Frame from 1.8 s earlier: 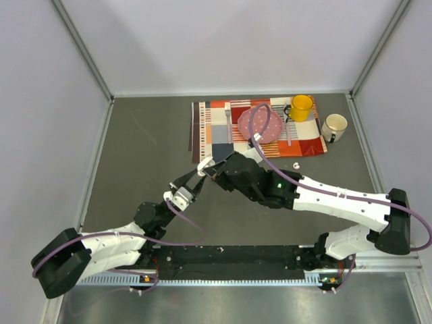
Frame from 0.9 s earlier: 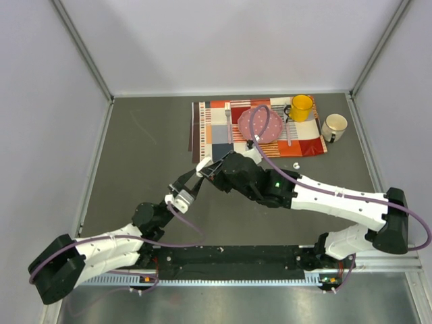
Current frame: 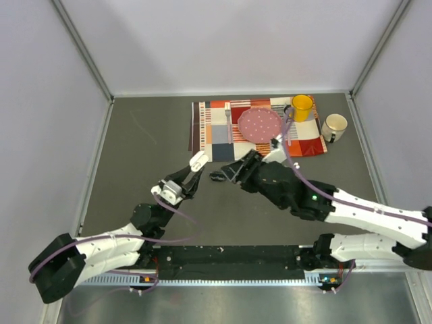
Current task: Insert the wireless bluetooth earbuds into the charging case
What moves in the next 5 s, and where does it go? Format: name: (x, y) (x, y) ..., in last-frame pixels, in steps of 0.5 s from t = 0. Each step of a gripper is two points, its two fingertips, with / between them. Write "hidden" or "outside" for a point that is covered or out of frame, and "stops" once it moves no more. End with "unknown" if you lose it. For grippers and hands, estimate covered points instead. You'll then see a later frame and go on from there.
white charging case: (198, 161) (179, 162) stops
white earbud: (296, 165) (296, 165) (296, 165) (296, 165) (296, 165) hidden hidden (291, 164) (289, 167) (286, 176) (284, 183)
robot's left gripper: (197, 162)/(203, 166) (180, 163)/(186, 167) stops
robot's right gripper: (223, 167)/(233, 172) (304, 160)/(312, 168) (292, 164)/(299, 166) (293, 161)/(300, 162) (289, 166)/(297, 169) (280, 166)/(287, 167) (291, 158)/(297, 161) (288, 158)/(293, 160) (289, 161)/(290, 161) (286, 173)/(287, 173) (283, 180)/(287, 183)

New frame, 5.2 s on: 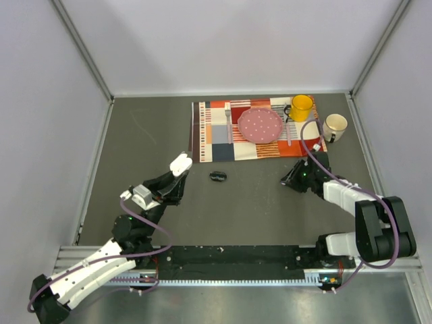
robot's right gripper: (282, 181)/(285, 183) (274, 178)/(277, 181) (279, 165)/(284, 167) (282, 175)/(286, 176) (280, 174)/(282, 175) (281, 175)/(282, 175) (284, 187)/(285, 188) (285, 185)/(288, 191) (288, 174)/(293, 178) (280, 180)/(285, 183) (281, 180)/(285, 183)

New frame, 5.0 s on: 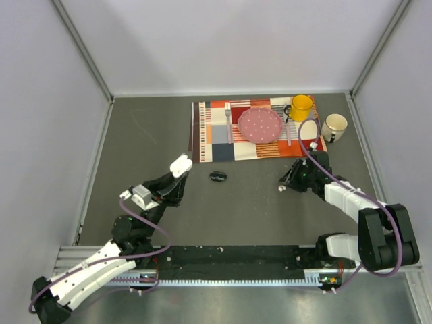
white earbud: (282, 188) (282, 188) (280, 191) (280, 191) (280, 191) (280, 191) (279, 192) (277, 193) (273, 195) (271, 195) (267, 195)
robot's right gripper: (281, 181)/(285, 183) (281, 182)/(286, 185) (281, 188)/(285, 190) (283, 188)/(286, 190) (282, 187)/(285, 188) (281, 188)/(284, 188) (281, 188)/(282, 189) (280, 189)/(280, 189) (276, 193)/(277, 193) (274, 193)/(277, 194) (269, 193)/(272, 194)

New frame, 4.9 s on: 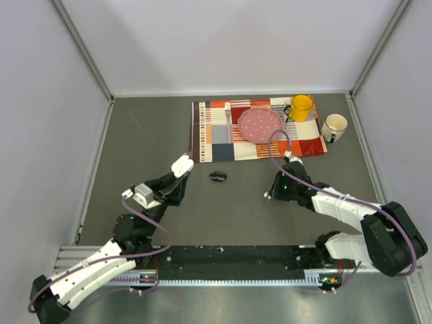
white charging case: (182, 165) (182, 165) (182, 165) (182, 165) (191, 167) (200, 168) (205, 170) (210, 171) stops
white earbud: (267, 195) (266, 195) (265, 194) (270, 189) (270, 177) (258, 168) (241, 168) (223, 167) (218, 169) stops
robot's left gripper: (183, 168)/(188, 171) (183, 168)/(188, 171) (183, 168)/(188, 171) (182, 168)/(187, 171) (190, 169)/(196, 173) (201, 171)/(206, 175) (208, 173)/(213, 177) stops
robot's right gripper: (269, 193)/(272, 194) (269, 193)/(272, 194) (268, 192)/(268, 192) (271, 186)/(271, 186) (278, 178)/(278, 178) (255, 160)/(255, 160) (235, 160)/(235, 160) (224, 164)/(224, 164) (218, 170)/(218, 170) stops

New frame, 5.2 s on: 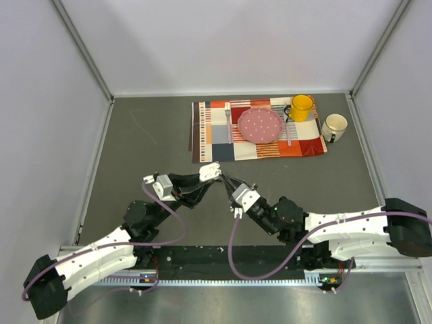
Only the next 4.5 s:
white charging case: (210, 171) (207, 171) (208, 177) (214, 184) (217, 187) (216, 185) (216, 183) (220, 192) stops
white earbud: (216, 171) (213, 171) (214, 177) (220, 185) (223, 189) hidden hidden hidden hidden hidden
robot's left gripper: (209, 173)/(213, 179) (206, 172)/(210, 177) (207, 176)/(211, 182) (215, 186)/(217, 193) (218, 186)/(221, 193) (219, 187)/(222, 193) (208, 177)/(213, 178) (218, 193)/(222, 193) (216, 193)/(224, 190) (191, 184)/(209, 182)
robot's right gripper: (220, 173)/(221, 172) (224, 174)/(237, 164) (236, 144)/(256, 136) (217, 148)/(236, 142) (210, 159)/(228, 154) (216, 174)/(233, 172) (247, 176)/(267, 180) (248, 177)/(268, 181) (251, 177)/(271, 181) (262, 171)/(283, 175)

